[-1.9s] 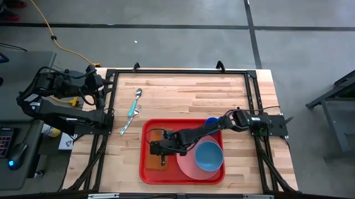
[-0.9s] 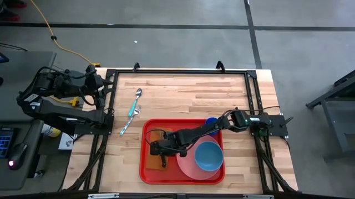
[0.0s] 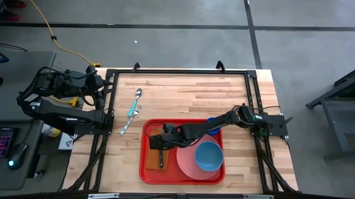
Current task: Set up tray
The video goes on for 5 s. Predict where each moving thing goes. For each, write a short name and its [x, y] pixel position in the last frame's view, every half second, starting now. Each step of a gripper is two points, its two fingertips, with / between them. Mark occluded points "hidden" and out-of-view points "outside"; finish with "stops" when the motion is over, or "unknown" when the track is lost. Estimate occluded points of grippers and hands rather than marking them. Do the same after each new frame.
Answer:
robot's left gripper: [115, 84]/[116, 90] [115, 84]/[116, 90] [115, 83]/[117, 89] [115, 81]/[116, 87] [100, 78]/[103, 82] [107, 95]/[111, 99] [119, 105]/[122, 108] [133, 119]/[135, 122] [127, 122]/[131, 124] [125, 123]/[129, 125] [128, 123]/[132, 126]
robot's right gripper: [159, 144]/[162, 144] [156, 133]/[157, 133] [170, 107]/[170, 107] [221, 89]/[221, 89] [235, 89]/[235, 89] [239, 86]/[239, 86] [237, 91]/[237, 91] [234, 99]/[234, 99] [236, 101]/[236, 101] stops

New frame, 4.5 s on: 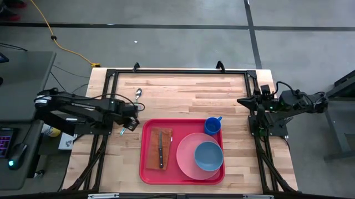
fork with light blue handle: [130, 120] [132, 119] [133, 119] [135, 118] [146, 120] [158, 122] [145, 126] [145, 130] [148, 136] [151, 140] [154, 137]
robot's left gripper: [125, 123]/[129, 125] [128, 123]/[132, 126] [128, 124]/[131, 126] [133, 123]/[134, 123] [148, 126]/[148, 126] [156, 129]/[156, 130] [145, 132]/[145, 133] [142, 136]/[142, 136] [146, 140]/[146, 140] [147, 143]/[147, 143] [150, 140]/[151, 140]

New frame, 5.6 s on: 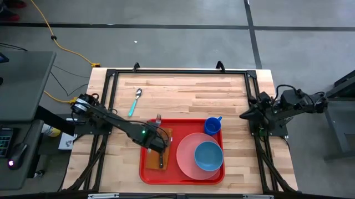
black-handled knife: [161, 149] [161, 149] [161, 149] [161, 149] [161, 149] [161, 149] [162, 149] [164, 148] [166, 148] stops
fork with light blue handle: [154, 133] [150, 141] [145, 149] [143, 154] [148, 150] [153, 147] [157, 145] [160, 143] [163, 142] stops
brown folded napkin: [159, 149] [159, 149] [159, 149] [159, 149] [159, 149] [159, 149] [160, 149] [162, 148] [164, 148] stops
robot's left gripper: [153, 139]/[154, 139] [157, 144]/[157, 144] [149, 143]/[149, 144] [141, 156]/[142, 156] [152, 151]/[152, 151] [152, 152]/[153, 152] [154, 149]/[155, 149] [159, 148]/[159, 148] [161, 146]/[163, 146] [159, 147]/[165, 148] [157, 135]/[163, 137]
robot's right gripper: [239, 117]/[239, 117] [242, 123]/[242, 123] [245, 124]/[245, 124] stops

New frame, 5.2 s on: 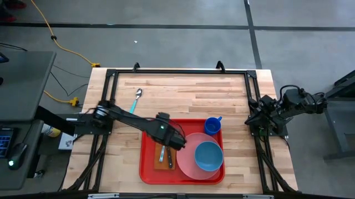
spoon with teal handle: [135, 102] [135, 102] [135, 102] [135, 102] [135, 102] [135, 102] [134, 103] [133, 103] [134, 103] [137, 101] [141, 109]
robot's left gripper: [158, 125]/[165, 127] [136, 104]/[143, 106] [137, 92]/[142, 96] [137, 92]/[141, 95] [131, 100]/[136, 102] [133, 100]/[138, 102] [130, 101]/[135, 103] [130, 103]/[136, 105] [133, 104]/[134, 104] [138, 101]/[139, 101] [141, 101]/[142, 101]
robot's right gripper: [245, 124]/[245, 124] [244, 121]/[244, 121] [240, 113]/[240, 113] [240, 112]/[240, 112] [240, 112]/[240, 112] [240, 112]/[240, 112] [240, 112]/[240, 112] [240, 112]/[240, 112] [240, 111]/[240, 111] [240, 113]/[240, 113] [241, 115]/[241, 115]

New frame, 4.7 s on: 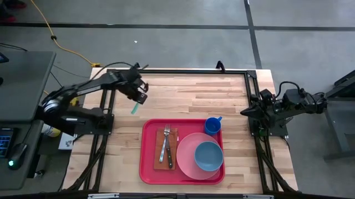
spoon with teal handle: [140, 100] [142, 114] [146, 128] [156, 136] [160, 138] [158, 143] [160, 146] stops
robot's left gripper: [141, 99]/[142, 99] [143, 107]/[143, 107] [145, 130]/[146, 131] [155, 141]/[156, 141] [160, 137]/[161, 137] [157, 141]/[158, 142] [160, 145]/[161, 145] stops
robot's right gripper: [240, 114]/[240, 114] [241, 116]/[241, 116] [241, 117]/[241, 117] [241, 117]/[241, 117] [242, 119]/[242, 119] [244, 121]/[244, 121] stops

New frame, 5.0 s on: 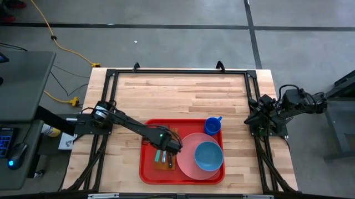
robot's left gripper: [161, 144]/[162, 144] [160, 144]/[162, 145] [160, 145]/[166, 146] [157, 138]/[163, 140] [159, 118]/[165, 122] [153, 104]/[158, 110] [136, 89]/[141, 95] [124, 89]/[129, 95] [124, 90]/[128, 96] [117, 87]/[120, 94] [114, 87]/[116, 95]
robot's right gripper: [245, 124]/[245, 124] [245, 124]/[245, 124] [245, 124]/[245, 124] [245, 124]/[245, 124] [239, 119]/[239, 119] [223, 119]/[223, 119] [204, 133]/[204, 133] [181, 136]/[181, 136] [175, 148]/[175, 148] [166, 151]/[166, 151] [163, 152]/[163, 152]

